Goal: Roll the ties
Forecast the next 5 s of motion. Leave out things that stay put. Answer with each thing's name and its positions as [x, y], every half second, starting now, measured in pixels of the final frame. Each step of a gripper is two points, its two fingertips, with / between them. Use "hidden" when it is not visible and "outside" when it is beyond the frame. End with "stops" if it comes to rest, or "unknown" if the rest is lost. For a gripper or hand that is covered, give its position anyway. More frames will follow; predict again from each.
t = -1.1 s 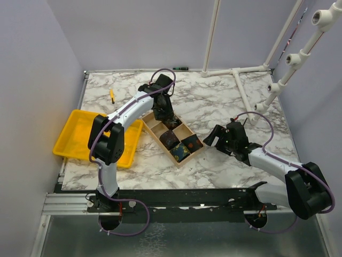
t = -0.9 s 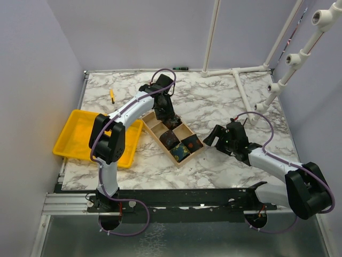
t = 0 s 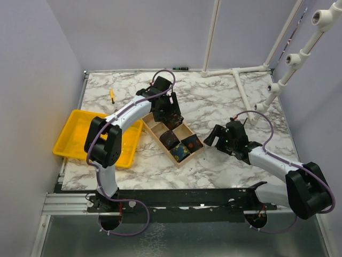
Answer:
robot's left gripper: [166, 120]/[180, 115] [157, 105]/[174, 102] [132, 109]/[152, 106] [146, 117]/[160, 115] [159, 117]/[161, 116] [165, 122]/[165, 122] [164, 122]/[165, 122] [156, 115]/[170, 107] [168, 116]/[179, 109] [165, 118]/[178, 111] [163, 120]/[178, 113]
robot's right gripper: [205, 141]/[218, 147] [209, 130]/[224, 134] [211, 123]/[225, 123] [192, 116]/[204, 117] [179, 109]/[188, 110] [172, 114]/[176, 114] [169, 115]/[178, 116] [182, 112]/[194, 113] [193, 125]/[205, 127] [197, 121]/[210, 124] [200, 124]/[212, 127]

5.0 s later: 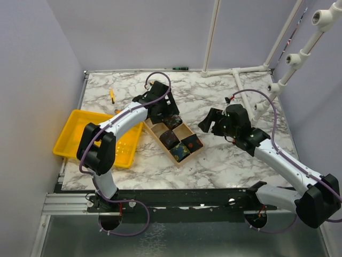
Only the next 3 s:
robot's left gripper: [163, 120]/[178, 113] [169, 119]/[177, 116] [167, 122]/[176, 118] [163, 121]/[178, 115] [151, 121]/[167, 116] [130, 108]/[150, 105] [113, 115]/[133, 107]
robot's right gripper: [200, 124]/[212, 127] [201, 125]/[214, 127] [201, 126]/[214, 128] [203, 126]/[216, 129] [210, 126]/[224, 126] [205, 141]/[217, 141] [215, 119]/[228, 122]

